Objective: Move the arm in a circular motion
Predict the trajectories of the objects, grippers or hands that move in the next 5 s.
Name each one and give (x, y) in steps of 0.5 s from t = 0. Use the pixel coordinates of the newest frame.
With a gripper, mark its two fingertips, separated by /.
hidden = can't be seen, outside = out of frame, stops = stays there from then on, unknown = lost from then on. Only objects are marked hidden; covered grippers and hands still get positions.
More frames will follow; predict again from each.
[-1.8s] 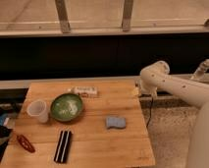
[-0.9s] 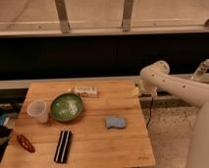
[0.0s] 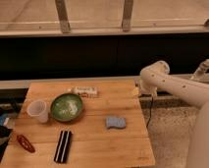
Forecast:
robot's right gripper: (131, 97)/(151, 95) (131, 96)/(151, 94) (121, 89)/(139, 85) (99, 87)/(116, 79) (86, 97)/(103, 86) (98, 104)/(116, 94) (120, 107)/(139, 100) (129, 99)/(148, 92) (114, 95)/(131, 86) (95, 107)/(111, 93) (96, 120)/(114, 107)

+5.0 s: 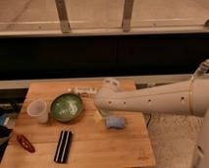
robot's right gripper: (96, 120)/(114, 107) (113, 118)/(131, 107) (120, 100)/(138, 91) (109, 88)/(126, 78) (103, 95)/(119, 83) (107, 112)/(125, 99) (116, 110)/(135, 100) (117, 93)/(135, 84) (114, 88)/(131, 78) (114, 102)/(132, 92) (122, 114)/(142, 105)

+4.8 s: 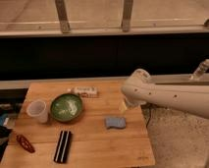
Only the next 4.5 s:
robot's right gripper: (120, 112)/(140, 102) (123, 110)/(143, 101) (117, 92)/(135, 83) (110, 87)/(126, 77) (111, 102)/(128, 90) (112, 108)/(129, 96) (101, 101)/(116, 87) (79, 107)/(92, 89) (82, 126)/(95, 104) (94, 118)/(108, 100)

